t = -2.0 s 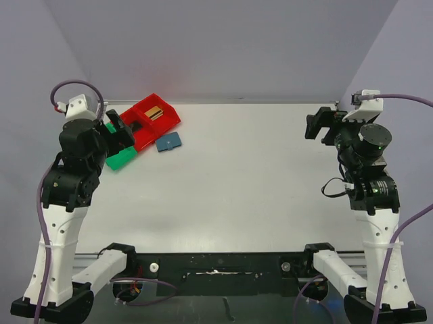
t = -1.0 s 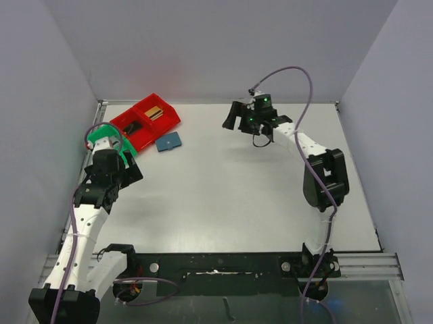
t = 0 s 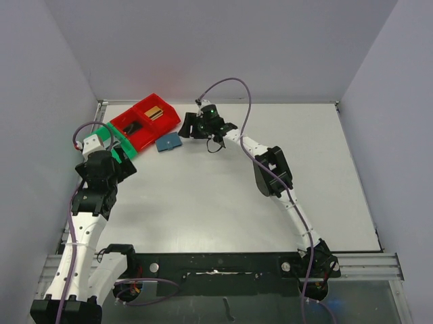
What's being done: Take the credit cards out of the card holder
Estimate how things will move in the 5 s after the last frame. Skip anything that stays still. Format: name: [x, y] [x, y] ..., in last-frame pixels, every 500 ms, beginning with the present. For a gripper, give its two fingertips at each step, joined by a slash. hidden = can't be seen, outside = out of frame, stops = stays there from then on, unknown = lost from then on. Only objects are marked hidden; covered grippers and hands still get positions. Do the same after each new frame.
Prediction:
blue card holder: [168, 142] [168, 142] [170, 142] [186, 159] [189, 179] [189, 179] [189, 179] [192, 191] [196, 207] [197, 207] [208, 209]
robot's left gripper: [105, 174]/[127, 162] [105, 174]/[128, 162] [106, 174]/[128, 162] [106, 174]/[129, 162] [107, 174]/[130, 162] [108, 174]/[131, 163] [109, 174]/[131, 163] [118, 174]/[140, 165] [176, 193]/[192, 188] [185, 202]/[194, 198] [199, 205]/[208, 203]
robot's right gripper: [178, 133]/[187, 134] [175, 139]/[181, 139] [177, 141]/[177, 141] [199, 162]/[199, 162] [195, 176]/[208, 178] [190, 160]/[203, 158] [192, 170]/[201, 169] [196, 197]/[200, 197] [204, 194]/[213, 195] [221, 188]/[228, 190] [230, 184]/[238, 187]

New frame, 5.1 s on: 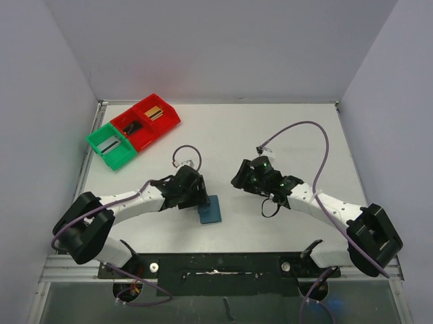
green and red three-bin tray: [134, 132] [134, 132] [134, 132] [134, 132] [134, 132] [136, 132] [154, 137] [182, 146] [204, 154] [211, 158] [211, 158]
robot's left gripper: [196, 203]/[209, 200] [154, 143]/[170, 134] [142, 127]/[155, 119] [145, 123]/[155, 117] [148, 127]/[154, 123] [151, 127]/[154, 125] [171, 136]/[175, 135] [198, 149]/[202, 148] [223, 162]/[227, 162] [224, 164]/[232, 163] [215, 153]/[231, 150]
robot's right gripper: [233, 181]/[241, 185] [245, 172]/[259, 177] [257, 163]/[276, 170] [263, 165]/[283, 173] [264, 166]/[284, 174] [266, 167]/[287, 175] [268, 167]/[289, 175] [277, 167]/[299, 178] [289, 169]/[309, 183] [287, 174]/[308, 187] [265, 180]/[285, 190]

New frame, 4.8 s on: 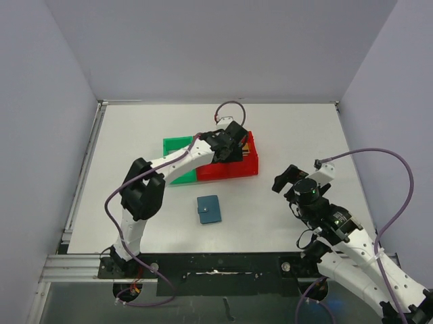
blue card holder: [209, 209] [209, 209] [209, 209] [210, 209] [211, 209] [213, 209] [214, 209] [215, 209] stops
robot's left gripper: [223, 159]/[236, 157] [183, 176]/[204, 171] [181, 201]/[198, 196] [199, 211]/[206, 209] [203, 213]/[207, 212] [202, 202]/[213, 199] [206, 209]/[212, 208] [211, 209]/[212, 209] [209, 209]/[210, 209] [190, 218]/[191, 218] [194, 212]/[209, 209]
robot's right gripper: [277, 178]/[297, 189] [243, 188]/[257, 195] [215, 206]/[226, 210] [214, 209]/[219, 211] [217, 211]/[218, 211] [219, 209]/[219, 209] [222, 209]/[222, 209] stops

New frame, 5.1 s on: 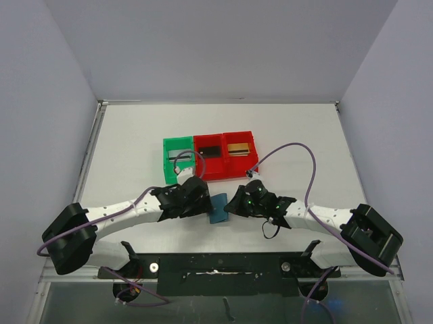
blue card holder: [218, 209] [219, 209] [219, 209] [220, 210] [226, 207] [227, 209] [221, 209] [214, 209] stops
robot's left gripper: [196, 211]/[212, 207] [201, 211]/[208, 210] [204, 210]/[204, 210] [207, 206]/[207, 206] [220, 199]/[220, 199] [229, 199]/[229, 199] [198, 200]/[199, 200] [189, 215]/[189, 215] stops
robot's right gripper: [225, 209]/[226, 209] [226, 209]/[226, 209] [226, 209]/[226, 209] [228, 200]/[236, 203] [231, 200]/[240, 204] [248, 194]/[260, 202] [248, 194]/[263, 204] [227, 195]/[241, 201] [219, 201]/[228, 203] [215, 201]/[225, 203] [209, 201]/[215, 202]

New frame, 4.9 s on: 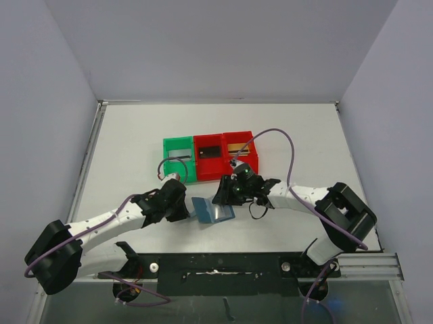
blue card holder: [214, 209] [214, 210] [212, 211] [213, 210] [212, 210] [212, 211] [212, 211] [211, 212] [219, 215] stops
robot's left gripper: [189, 216]/[189, 215] [189, 216]/[189, 216] [187, 217]/[193, 215] [187, 217]/[196, 210] [184, 216]/[193, 208] [183, 214]/[193, 206] [185, 213]/[196, 205] [191, 211]/[193, 210] [200, 212]/[200, 212] [204, 210]/[204, 210] [204, 210]/[204, 210]
robot's right gripper: [213, 202]/[220, 203] [200, 202]/[206, 203] [195, 207]/[204, 211] [198, 207]/[205, 212] [196, 207]/[203, 210] [195, 209]/[198, 210] [197, 214]/[198, 214] [201, 213]/[203, 214] [224, 199]/[232, 202] [228, 205]/[235, 207] [227, 209]/[233, 210]

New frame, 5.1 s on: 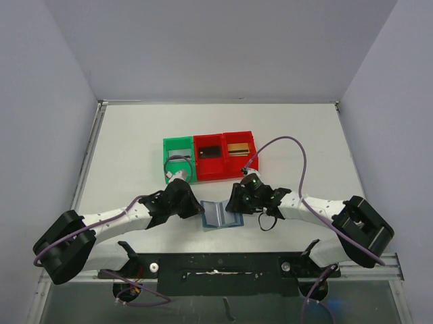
robot's left gripper: [204, 210]/[204, 210] [205, 210]/[205, 210] [203, 211]/[203, 211] [194, 211]/[199, 209] [195, 201]/[203, 198] [212, 202]/[218, 201] [207, 213]/[210, 213] [204, 217]/[207, 217] stops
robot's right gripper: [226, 209]/[232, 210] [222, 205]/[227, 206] [211, 206]/[217, 207] [207, 205]/[212, 207] [221, 199]/[229, 202] [229, 194]/[240, 199] [230, 193]/[240, 198] [255, 159]/[269, 163] [251, 156]/[265, 158] [254, 156]/[264, 158] [263, 163]/[271, 165]

